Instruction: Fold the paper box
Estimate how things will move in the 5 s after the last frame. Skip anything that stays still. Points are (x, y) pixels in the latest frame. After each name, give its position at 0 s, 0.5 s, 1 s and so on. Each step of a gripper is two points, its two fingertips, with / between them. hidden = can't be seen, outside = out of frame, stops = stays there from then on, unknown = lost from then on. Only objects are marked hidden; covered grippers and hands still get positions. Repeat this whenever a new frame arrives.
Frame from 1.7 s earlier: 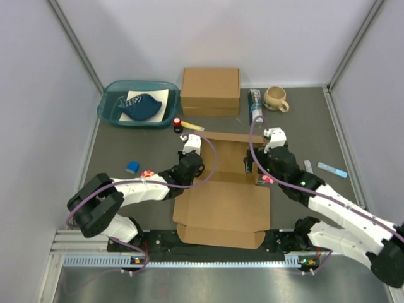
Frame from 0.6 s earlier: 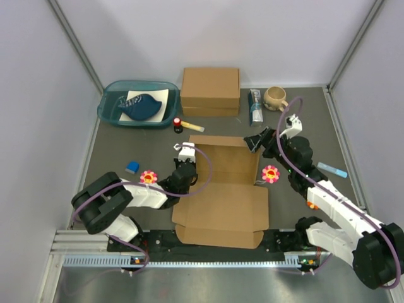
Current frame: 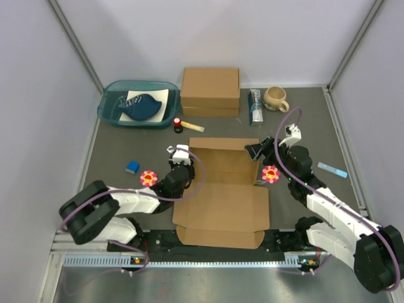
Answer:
brown cardboard box with hinged lid: (223, 193) (224, 195) (224, 196) (225, 197) (226, 197) (229, 198) (229, 198) (229, 198) (229, 199) (227, 199) (224, 200)
robot's left gripper: (185, 159)/(192, 160) (190, 162)/(198, 165) (183, 156)/(197, 160) (186, 144)/(195, 144) (193, 145)/(196, 146) (194, 147)/(196, 147) (194, 148)/(197, 148) (194, 149)/(198, 150) (195, 151)/(199, 152) (193, 151)/(197, 152) (191, 152)/(196, 153)
robot's right gripper: (247, 145)/(260, 147) (250, 150)/(263, 151) (251, 154)/(264, 154) (251, 155)/(263, 155) (252, 155)/(265, 154) (253, 152)/(270, 153) (253, 148)/(267, 150) (259, 150)/(266, 151) (260, 150)/(266, 152) (258, 153)/(264, 158) (256, 156)/(263, 163)

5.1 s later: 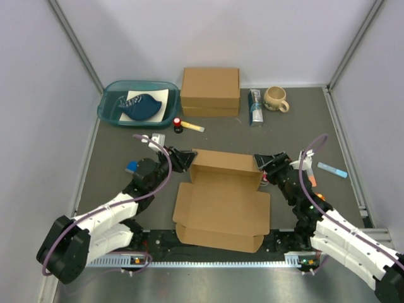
brown cardboard box with hinged lid: (223, 201) (222, 203) (221, 202) (219, 202) (212, 197) (209, 201) stops
robot's left gripper: (191, 152)/(196, 153) (191, 154)/(200, 155) (193, 153)/(199, 154) (193, 152)/(198, 152) (182, 145)/(189, 144) (178, 152)/(185, 152) (180, 155)/(186, 156) (176, 157)/(185, 158) (167, 153)/(182, 151) (149, 141)/(166, 136) (132, 156)/(150, 147)
robot's right gripper: (254, 157)/(263, 165) (254, 160)/(264, 166) (257, 161)/(262, 163) (256, 159)/(262, 162) (242, 148)/(250, 150) (239, 158)/(248, 158) (241, 161)/(250, 162) (241, 162)/(252, 164) (247, 160)/(264, 162) (246, 145)/(268, 139) (210, 175)/(217, 155)

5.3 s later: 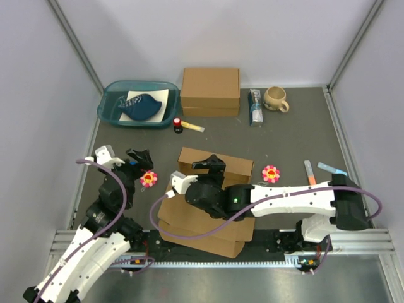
brown cardboard box with hinged lid: (209, 202) (209, 202) (209, 206) (212, 167) (214, 124) (212, 127) (210, 149) (207, 146) stops
pink flower keychain: (271, 174) (271, 174) (271, 174) (271, 174) (271, 174) (271, 174) (275, 181) stops
robot's left gripper: (128, 159)/(146, 149) (126, 160)/(144, 150) (126, 160)/(144, 150) (118, 143)/(137, 132) (112, 134)/(131, 123) (130, 145)/(147, 141) (163, 153)/(175, 161) (165, 156)/(177, 161) (164, 154)/(178, 157) (168, 157)/(181, 158) (170, 160)/(183, 161)
robot's right gripper: (208, 172)/(213, 155) (211, 164)/(213, 156) (215, 157)/(215, 156) (242, 139)/(242, 139) (279, 120)/(279, 120) (253, 156)/(253, 156) (255, 184)/(255, 184) (237, 183)/(240, 186) (236, 168)/(250, 182) (282, 181)/(295, 192) (277, 178)/(291, 188)

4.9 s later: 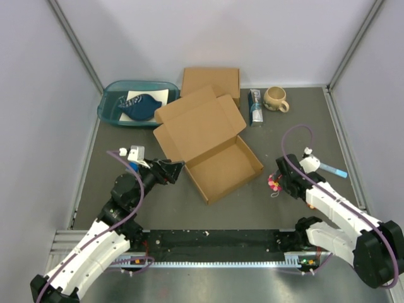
brown cardboard box with hinged lid: (207, 143) (207, 143) (207, 143) (207, 143) (207, 143) (207, 143) (207, 143) (214, 142) (217, 141) stops
pink flower keychain: (276, 182) (275, 181) (284, 173) (245, 158) (209, 170) (208, 170) (208, 170) (210, 169) (205, 167) stops
robot's left gripper: (170, 160)/(183, 161) (171, 161)/(184, 163) (171, 161)/(184, 163) (167, 159)/(180, 159) (163, 158)/(177, 158) (151, 161)/(166, 156) (148, 161)/(163, 157) (147, 161)/(163, 157) (148, 161)/(164, 157) (153, 135)/(173, 131) (158, 119)/(175, 116)
robot's right gripper: (278, 178)/(291, 188) (275, 179)/(281, 184) (286, 173)/(288, 174) (240, 157)/(242, 157) (224, 154)/(230, 154) (244, 143)/(259, 141) (251, 156)/(262, 155) (255, 174)/(261, 175) (241, 186)/(251, 188) (249, 161)/(268, 163) (259, 121)/(274, 125)

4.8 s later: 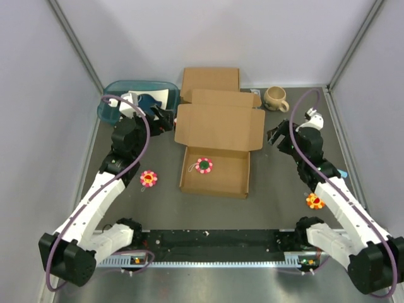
brown cardboard box with hinged lid: (218, 142) (218, 142) (218, 142) (218, 142) (218, 142) (218, 142) (218, 142) (218, 144) (219, 156) (220, 161) (222, 160)
pink flower keychain: (203, 165) (203, 165) (203, 165) (203, 165) (203, 165) (203, 165) (203, 165) (203, 167) (208, 182) (210, 188) (210, 187)
robot's left gripper: (154, 115)/(172, 111) (159, 123)/(176, 120) (159, 124)/(176, 121) (159, 124)/(175, 121) (159, 124)/(175, 121) (159, 125)/(175, 122) (160, 125)/(176, 122) (160, 125)/(176, 122) (158, 125)/(173, 121) (165, 130)/(179, 131) (168, 135)/(178, 135)
robot's right gripper: (268, 131)/(285, 138) (261, 116)/(273, 118) (256, 116)/(267, 117) (256, 117)/(264, 118) (252, 115)/(257, 115) (251, 118)/(256, 118) (253, 117)/(258, 117) (256, 115)/(257, 116) (253, 124)/(253, 124) stops

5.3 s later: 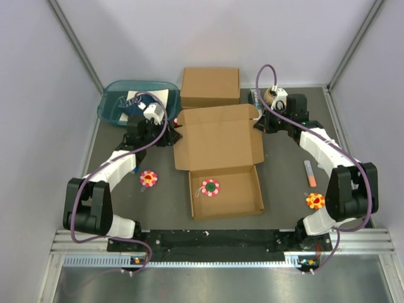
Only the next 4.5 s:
brown cardboard box with hinged lid: (222, 160) (222, 161) (224, 162) (225, 164) (225, 166) (225, 170) (226, 175) (227, 180) (229, 184) (231, 187)
pink flower keychain: (210, 187) (210, 188) (211, 189) (211, 190) (210, 191) (211, 194) (211, 197) (211, 197) hidden hidden
robot's left gripper: (172, 135)/(181, 135) (177, 132)/(179, 132) (183, 131)/(183, 131) (187, 133)/(187, 133) (188, 135)/(188, 135) (191, 141)/(191, 141) (194, 150)/(194, 150) (194, 163)/(194, 163) (201, 184)/(201, 184) (200, 194)/(200, 194)
robot's right gripper: (254, 126)/(254, 126) (254, 126)/(254, 126) (258, 129)/(258, 129) (261, 133)/(261, 133) (262, 138)/(262, 138) (260, 140)/(260, 140) (260, 151)/(260, 151) (261, 161)/(261, 161) (257, 186)/(257, 186) (247, 207)/(258, 206)

